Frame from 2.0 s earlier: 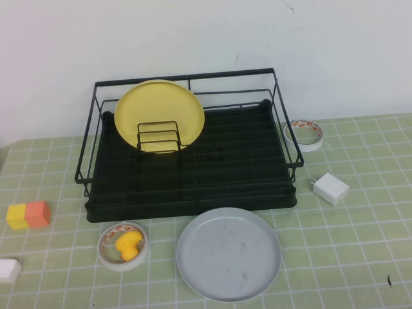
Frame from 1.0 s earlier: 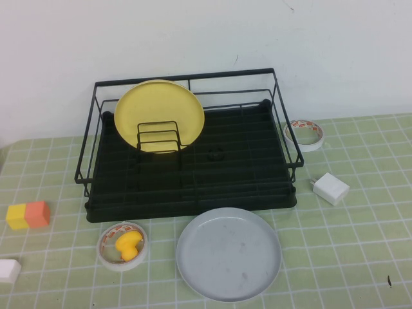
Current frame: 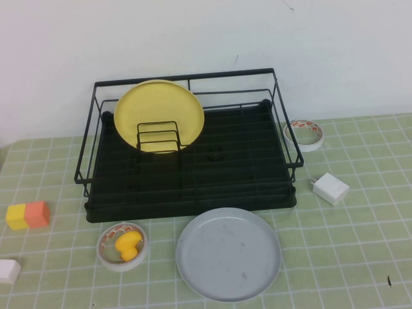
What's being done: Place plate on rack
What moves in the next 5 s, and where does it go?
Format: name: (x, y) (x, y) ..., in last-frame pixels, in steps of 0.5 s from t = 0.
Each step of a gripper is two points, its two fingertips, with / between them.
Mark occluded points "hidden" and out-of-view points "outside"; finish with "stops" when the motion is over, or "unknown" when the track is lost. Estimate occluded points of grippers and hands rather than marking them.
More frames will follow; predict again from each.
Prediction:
grey plate: (229, 254) (229, 254) (229, 254) (229, 254) (229, 254) (223, 270) (190, 281) (134, 281) (149, 248) (116, 257) (78, 229)
robot's left gripper: outside outside outside (11, 297)/(11, 297) (11, 296)/(11, 296) (22, 295)/(22, 295) outside/(91, 303) outside/(97, 300) (70, 303)/(97, 297) (47, 279)/(79, 275) (46, 260)/(54, 263)
robot's right gripper: outside outside outside (292, 253)/(293, 252) (271, 251)/(285, 246) (266, 250)/(268, 249) (231, 244)/(232, 244) (187, 226)/(188, 226) (198, 197)/(199, 196) (171, 200)/(171, 200) (152, 203)/(161, 182)

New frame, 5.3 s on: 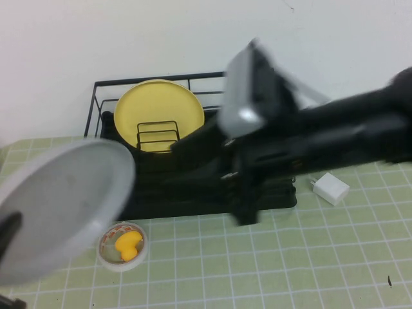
grey plate: (55, 211) (88, 147) (116, 122) (140, 124) (160, 124) (163, 103) (159, 126) (163, 126) stops
robot's left gripper: outside/(5, 210) (26, 126)/(34, 134) (122, 69)/(125, 77) (144, 81)/(147, 88) (150, 93)/(153, 99) (151, 75)/(154, 82) (151, 95)/(157, 108) (138, 43)/(149, 59) outside outside (3, 188)/(4, 188)
robot's right gripper: (173, 182)/(180, 151) (294, 231)/(294, 231) (316, 249)/(316, 249) (317, 252)/(317, 252) (317, 252)/(317, 252) (318, 252)/(318, 252) (318, 252)/(318, 252) (335, 251)/(335, 251) outside outside outside

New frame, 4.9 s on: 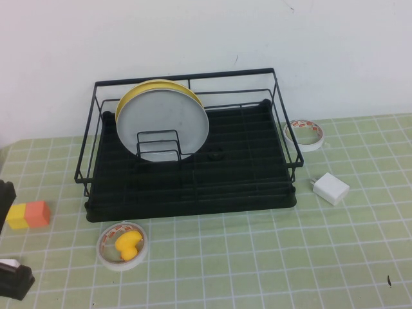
robot's left gripper: (3, 188)/(3, 188) outside outside outside outside stops

